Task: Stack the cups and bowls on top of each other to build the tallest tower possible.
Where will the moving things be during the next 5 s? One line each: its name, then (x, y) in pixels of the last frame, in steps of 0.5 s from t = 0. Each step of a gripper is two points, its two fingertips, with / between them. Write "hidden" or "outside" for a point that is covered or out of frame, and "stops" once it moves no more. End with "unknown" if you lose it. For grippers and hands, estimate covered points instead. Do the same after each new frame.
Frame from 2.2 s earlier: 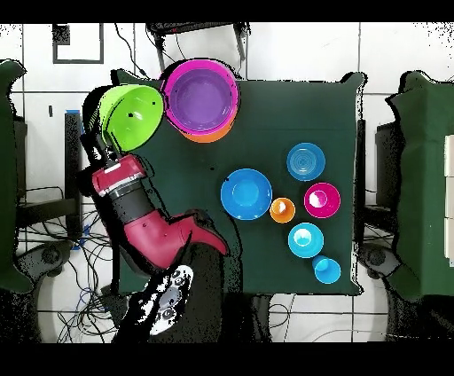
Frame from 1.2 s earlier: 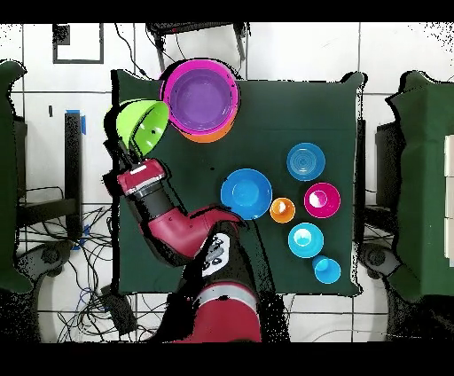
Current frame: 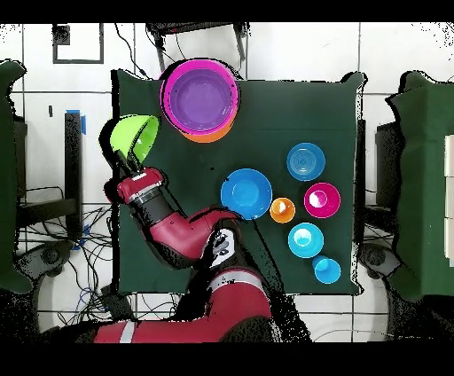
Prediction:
green bowl: (133, 140) (134, 128) (135, 123) (140, 126) (152, 127) (153, 123) (155, 119) (164, 113) (172, 108) (177, 107) (181, 106)
gripper: (120, 150)/(120, 150) (122, 140)/(122, 140) (127, 133)/(127, 133) (139, 135)/(139, 135) (158, 134)/(158, 134) (161, 129)/(161, 129) (166, 123)/(166, 123) (178, 114)/(178, 114) (188, 107)/(188, 107) (195, 104)/(195, 104) (200, 99)/(200, 99)

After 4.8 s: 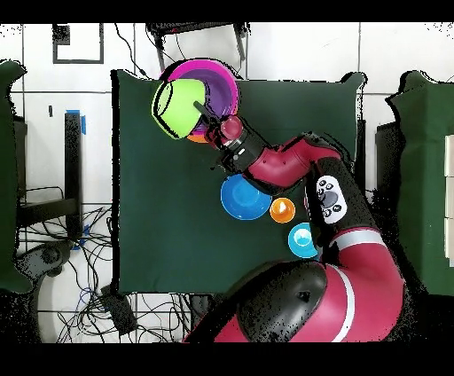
green bowl: (179, 107) (184, 104) (187, 102) (187, 104) (180, 105) (170, 105) (161, 108) (157, 116) (153, 122) (151, 125) (147, 129)
gripper: (198, 101)/(198, 101) (204, 95)/(204, 95) (208, 91)/(208, 91) (210, 94)/(210, 94) (205, 95)/(205, 95) (194, 93)/(194, 93) (187, 97)/(187, 97) (182, 104)/(182, 104) (179, 109)/(179, 109) (177, 111)/(177, 111) (172, 114)/(172, 114)

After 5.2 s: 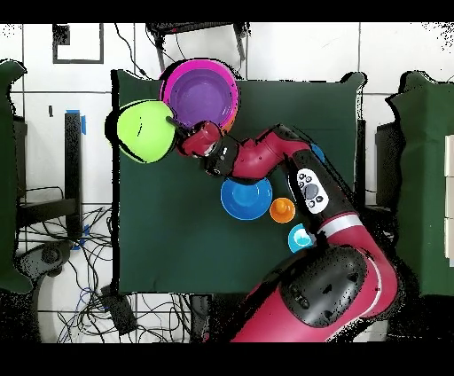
green bowl: (145, 131) (139, 140) (136, 145) (139, 144) (145, 140) (150, 137) (153, 137) (158, 138) (162, 140) stops
gripper: (169, 117)/(169, 117) (159, 128)/(159, 128) (156, 132)/(156, 132) (157, 130)/(157, 130) (164, 126)/(164, 126) (170, 124)/(170, 124) (172, 124)/(172, 124) (178, 125)/(178, 125) (182, 127)/(182, 127) stops

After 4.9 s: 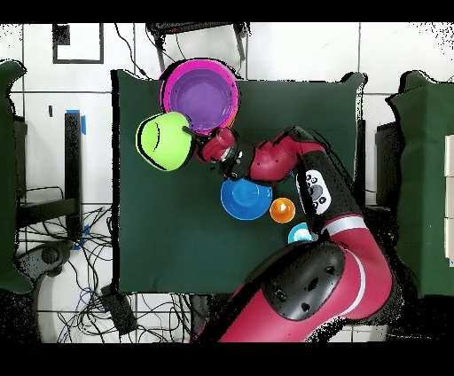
green bowl: (165, 141) (165, 142) (165, 144) (165, 146) (164, 148) (163, 149) (162, 151) (160, 152) (160, 152) (163, 150) (160, 147)
gripper: (185, 127)/(185, 127) (186, 127)/(186, 127) (186, 128)/(186, 128) (186, 132)/(186, 132) (186, 133)/(186, 133) (185, 134)/(185, 134) (184, 135)/(184, 135) (181, 138)/(181, 138) (182, 137)/(182, 137) (185, 135)/(185, 135) (183, 132)/(183, 132)

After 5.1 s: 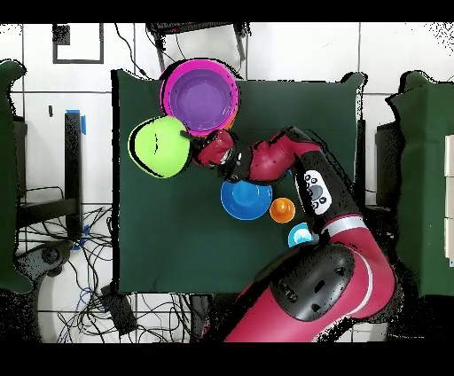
green bowl: (159, 147) (158, 147) (157, 146) (155, 145) (155, 143) (157, 141) (160, 135) (168, 120) (172, 114) (170, 118) (167, 121)
gripper: (182, 132)/(182, 132) (182, 131)/(182, 131) (181, 131)/(181, 131) (177, 131)/(177, 131) (177, 127)/(177, 127) (179, 126)/(179, 126) (183, 115)/(183, 115) (194, 95)/(194, 95) (194, 96)/(194, 96) (193, 100)/(193, 100) (185, 104)/(185, 104)

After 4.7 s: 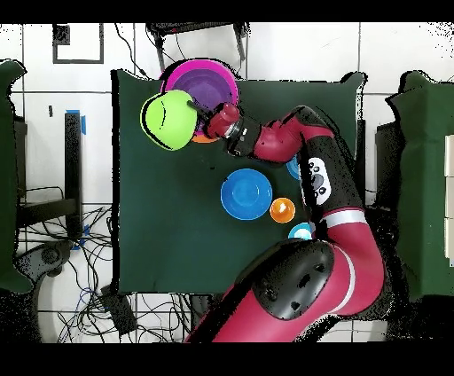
green bowl: (169, 120) (166, 122) (168, 125) (170, 126) (171, 127) (170, 131) (169, 136) (170, 142) (172, 149) (175, 153) (181, 163)
gripper: (190, 101)/(190, 101) (185, 105)/(185, 105) (186, 108)/(186, 108) (187, 109)/(187, 109) (187, 110)/(187, 110) (185, 114)/(185, 114) (184, 119)/(184, 119) (184, 123)/(184, 123) (184, 133)/(184, 133) (187, 137)/(187, 137) (192, 146)/(192, 146)

